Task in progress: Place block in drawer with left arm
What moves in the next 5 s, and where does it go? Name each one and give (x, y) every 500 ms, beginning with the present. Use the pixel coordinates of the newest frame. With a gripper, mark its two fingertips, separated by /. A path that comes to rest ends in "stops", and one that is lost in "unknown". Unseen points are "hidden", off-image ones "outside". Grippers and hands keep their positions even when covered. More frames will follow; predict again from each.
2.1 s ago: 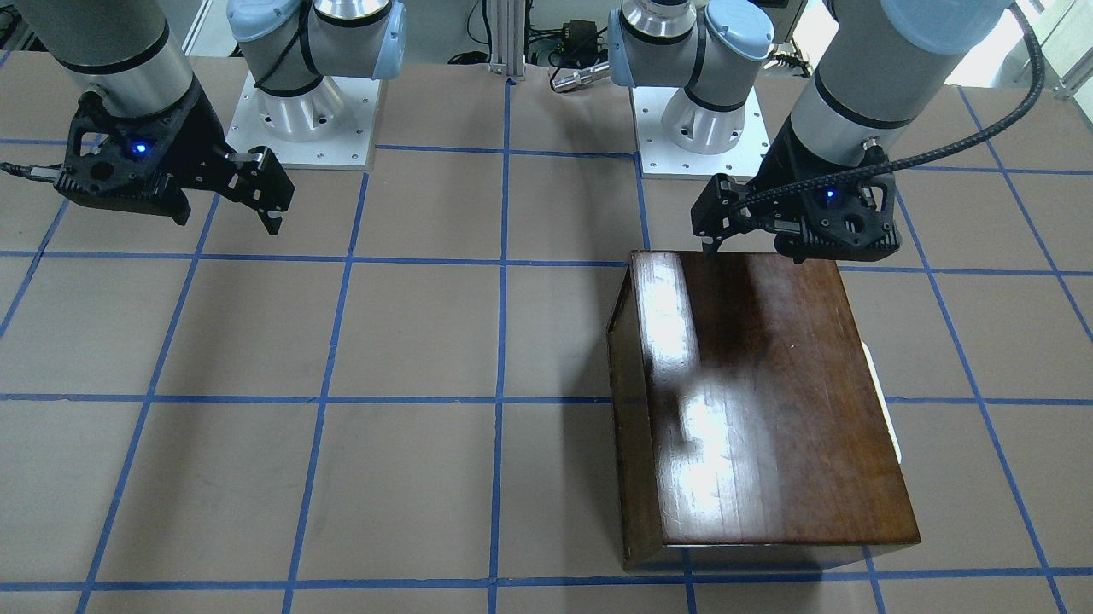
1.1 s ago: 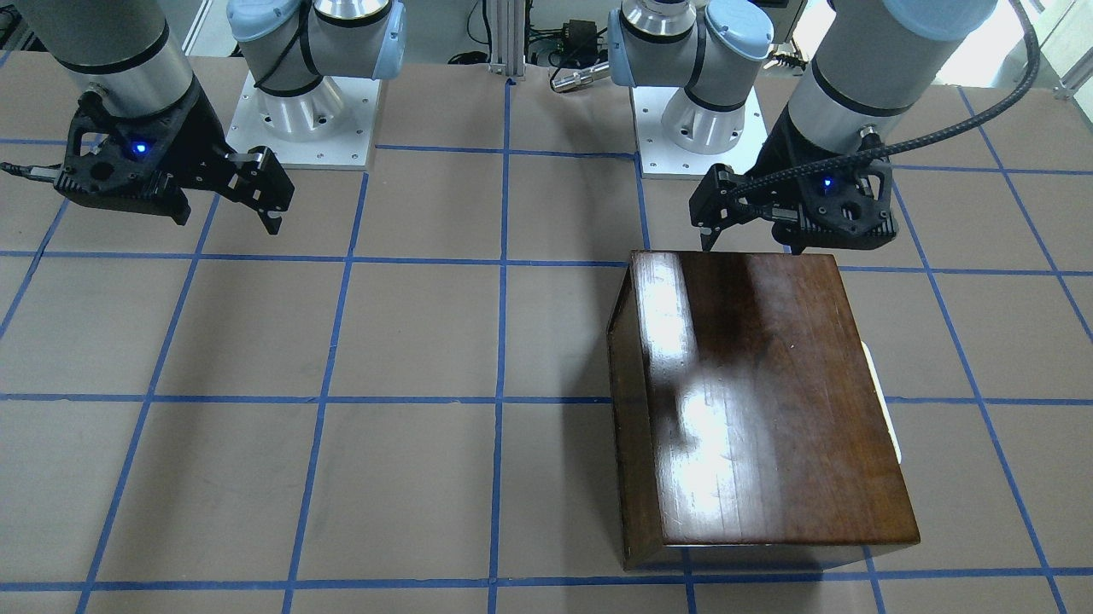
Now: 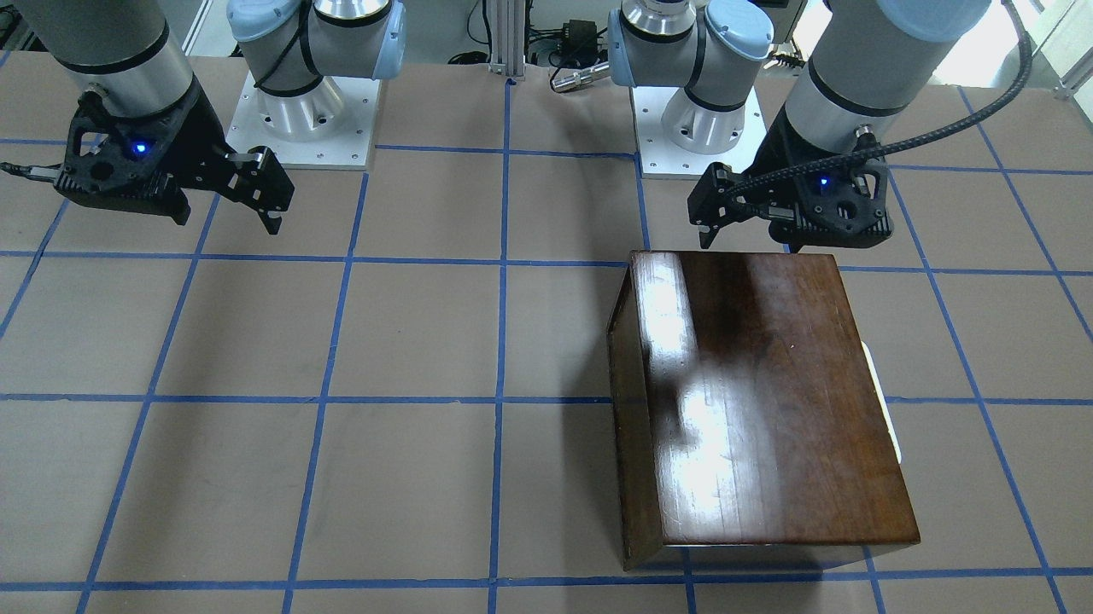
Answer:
robot's left gripper: (785, 247)/(705, 243) (792, 254)/(712, 251) (848, 276)/(769, 277) (922, 315)/(852, 316) (1002, 342)/(940, 346) (1011, 375)/(949, 375) (1002, 407)/(938, 397) (968, 419)/(910, 408) (943, 421)/(890, 409) (928, 413)/(878, 401) (919, 411)/(871, 400)

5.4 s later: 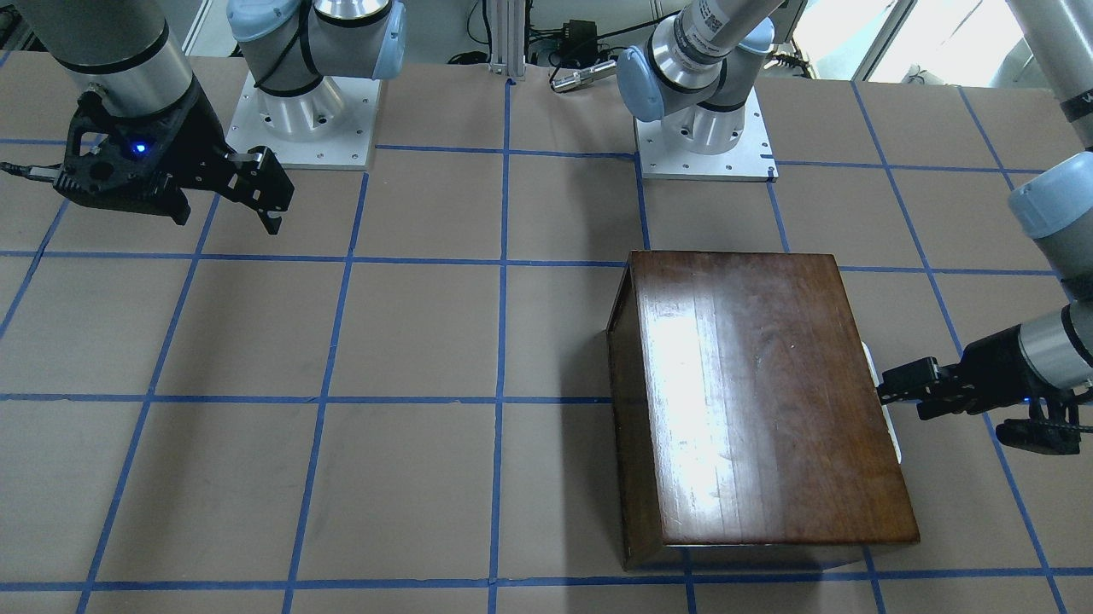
wooden drawer with white handle: (762, 406) (767, 406) (772, 406) (778, 406) (785, 406) (793, 406) (800, 406) (803, 406) stops
robot's left gripper: (915, 412)/(867, 401) (915, 414)/(867, 403) (926, 414)/(876, 404) (942, 416)/(889, 406) (947, 416)/(894, 407) (955, 417)/(900, 408) (966, 418)/(909, 409) stops

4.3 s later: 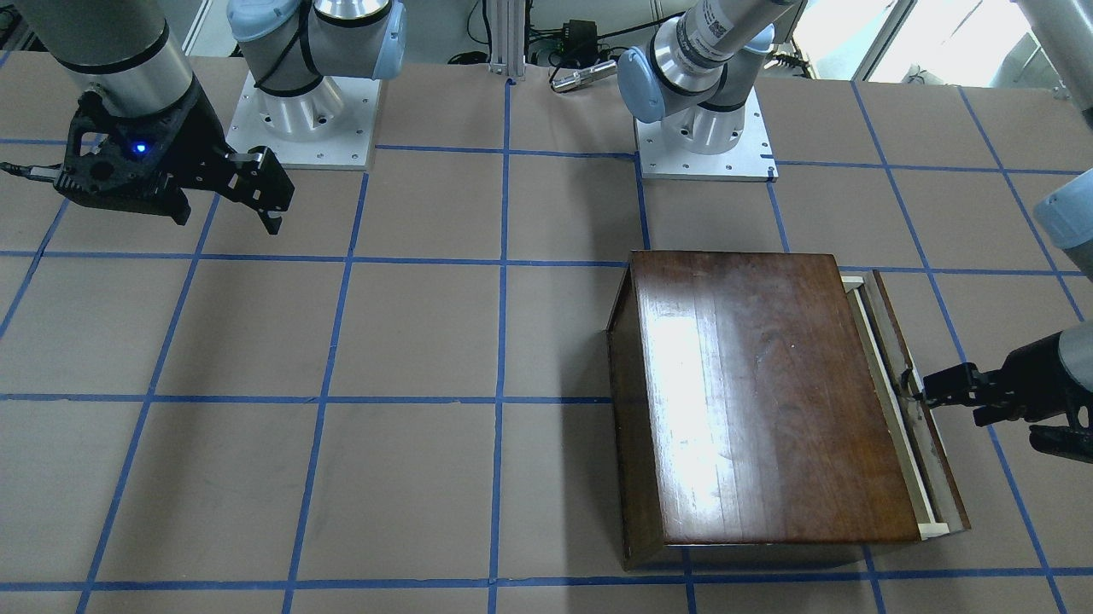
wooden drawer with white handle: (808, 406) (808, 406) (809, 406) (812, 406) (818, 406) (829, 406) (836, 406) (842, 406) (850, 406) (855, 406) (859, 407)
robot's left gripper: (972, 419)/(914, 406) (971, 418)/(913, 404) (967, 417)/(910, 404) (966, 417)/(909, 404) (976, 416)/(919, 404) (988, 412)/(932, 401) (995, 415)/(938, 404) (999, 418)/(942, 404) (1014, 420)/(955, 407) (1019, 424)/(959, 407) (1030, 429)/(968, 410)

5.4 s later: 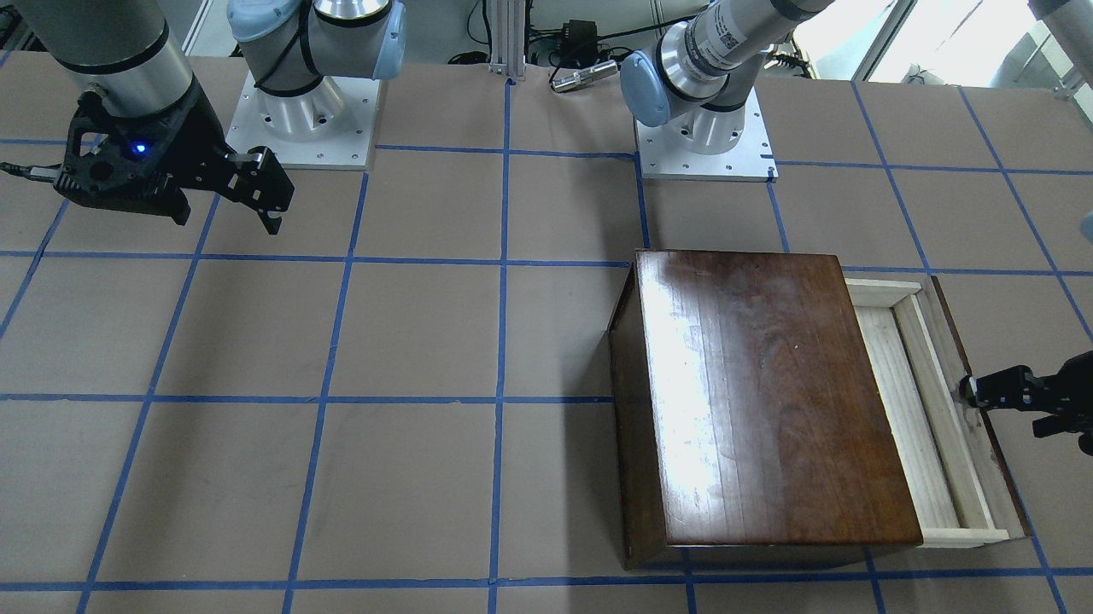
robot's left gripper: (1031, 430)/(969, 410) (1037, 422)/(974, 404) (1057, 418)/(991, 400) outside/(1078, 393) outside outside outside outside outside outside outside

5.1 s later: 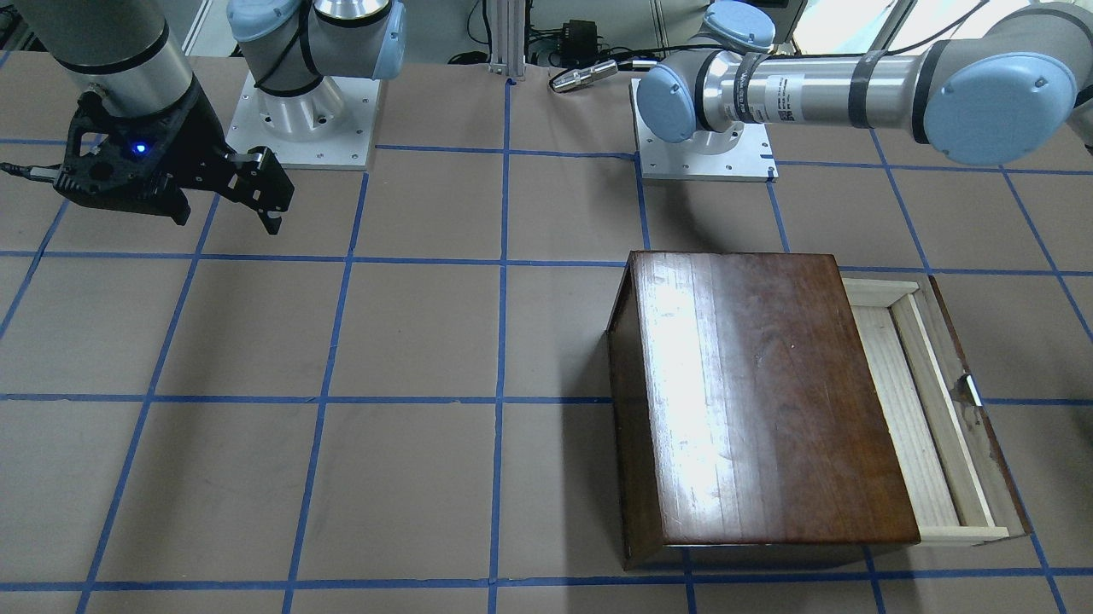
yellow block: hidden hidden hidden hidden hidden hidden (948, 399) (930, 411) (922, 412) (914, 412) (910, 413)
robot's left gripper: outside outside outside outside (1047, 411)/(1005, 410) (983, 401)/(943, 400) (955, 402)/(917, 401) (934, 415)/(898, 413) (927, 414)/(889, 413) (951, 403)/(889, 400) (977, 379)/(909, 378)

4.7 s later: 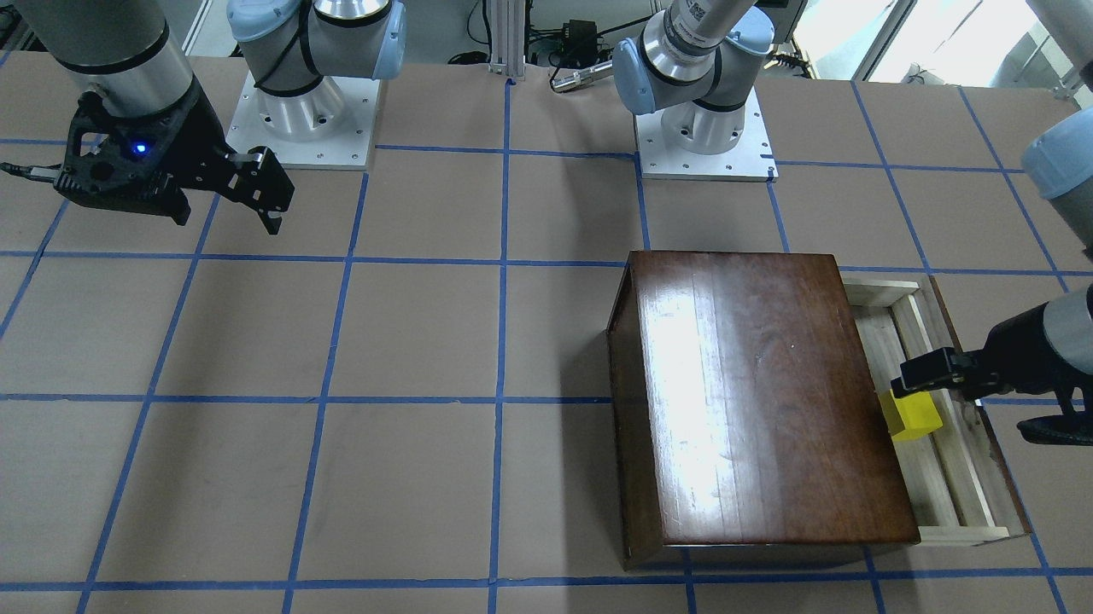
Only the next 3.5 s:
robot's left gripper: (960, 393)/(896, 391) (990, 366)/(918, 365) (953, 337)/(874, 338) (870, 307)/(785, 308) (790, 281)/(707, 280) (789, 265)/(707, 265) stops

